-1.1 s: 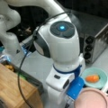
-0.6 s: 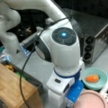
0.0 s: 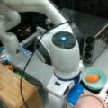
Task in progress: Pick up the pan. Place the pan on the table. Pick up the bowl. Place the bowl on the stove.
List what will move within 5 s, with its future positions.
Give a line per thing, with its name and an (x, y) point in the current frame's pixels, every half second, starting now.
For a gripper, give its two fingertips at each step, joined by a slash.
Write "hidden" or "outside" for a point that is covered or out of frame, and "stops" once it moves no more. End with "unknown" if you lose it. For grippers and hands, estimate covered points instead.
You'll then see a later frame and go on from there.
pink pan with white handle: (89, 104) (89, 106) (88, 106) (87, 106) (86, 106) (85, 106) (84, 106) (83, 106) (82, 106) stops
gripper: (69, 97)/(71, 94) (70, 101)/(72, 97) (70, 104)/(72, 100) (70, 105)/(72, 102) (69, 105)/(72, 102) (69, 105)/(71, 102) (68, 105)/(70, 101) (67, 104)/(69, 101) (67, 105)/(69, 102) (67, 105)/(70, 102) (66, 106)/(73, 98)

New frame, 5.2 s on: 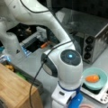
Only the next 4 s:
gripper: outside/(73, 96) outside/(74, 96) (65, 106)/(74, 95) (65, 101)/(74, 88) (65, 90)/(74, 77) (63, 69)/(73, 58) (58, 55)/(68, 44) (49, 43)/(60, 34) (44, 39)/(54, 30)

